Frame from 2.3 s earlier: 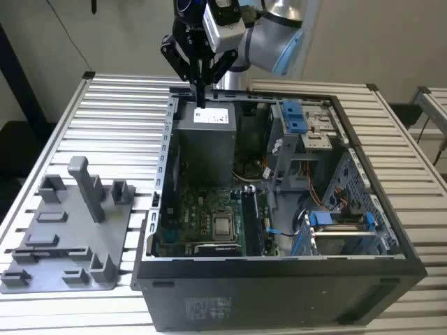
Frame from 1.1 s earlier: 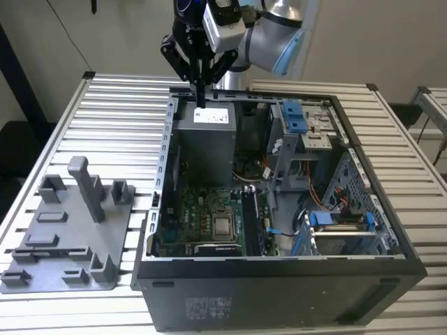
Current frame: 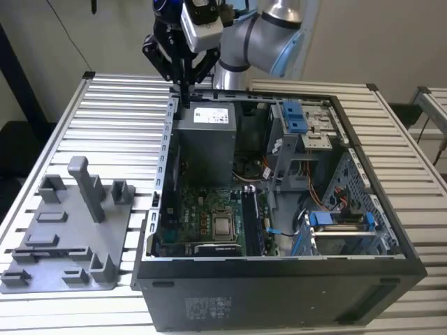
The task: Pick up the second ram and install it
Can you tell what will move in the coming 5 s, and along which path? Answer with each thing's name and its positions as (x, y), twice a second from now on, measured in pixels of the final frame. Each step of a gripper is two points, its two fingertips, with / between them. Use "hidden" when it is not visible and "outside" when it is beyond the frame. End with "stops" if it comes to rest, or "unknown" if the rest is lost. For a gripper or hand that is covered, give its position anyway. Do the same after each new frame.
black two-finger gripper: (184, 107)/(189, 107) (173, 108)/(178, 108) (166, 109)/(171, 109) (159, 110)/(163, 110) (151, 111)/(156, 111) (140, 112)/(145, 112) (129, 113)/(134, 113) (117, 114)/(122, 114) (107, 114)/(112, 114) (96, 115)/(101, 115) (85, 116)/(91, 116)

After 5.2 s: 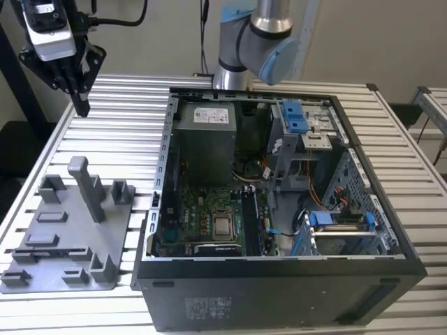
black two-finger gripper: (81, 116)/(87, 116) (71, 117)/(76, 117) (60, 118)/(66, 118) (50, 119)/(55, 119) (42, 121)/(48, 120) (39, 122)/(45, 121) (34, 131)/(40, 131) (27, 143)/(33, 142) (20, 155)/(26, 154) (13, 168)/(19, 167) (10, 173)/(16, 172)

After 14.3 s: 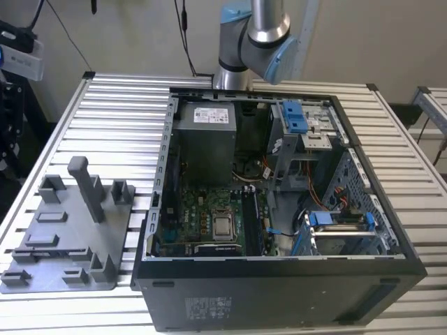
black two-finger gripper: (17, 178)/(20, 174) (18, 179)/(20, 174) (18, 179)/(20, 174) (17, 180)/(21, 174) (16, 182)/(22, 172) (15, 185)/(23, 171) (16, 186)/(25, 173) (17, 188)/(26, 175) (18, 191)/(27, 178) (19, 195)/(28, 181) (21, 199)/(29, 185)

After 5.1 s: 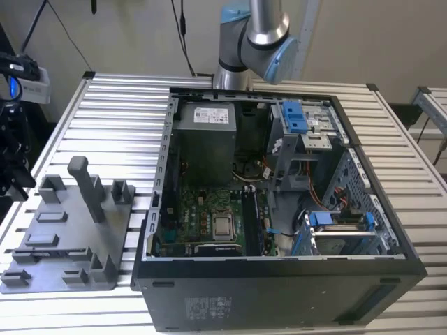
black two-finger gripper: (21, 200)/(29, 186) (22, 204)/(31, 190) (24, 210)/(32, 196) (26, 216)/(35, 202) (29, 221)/(37, 208) (32, 226)/(40, 212) (34, 229)/(42, 215) (35, 231)/(43, 217) (36, 232)/(44, 218) (38, 234)/(45, 220) (39, 236)/(46, 222)

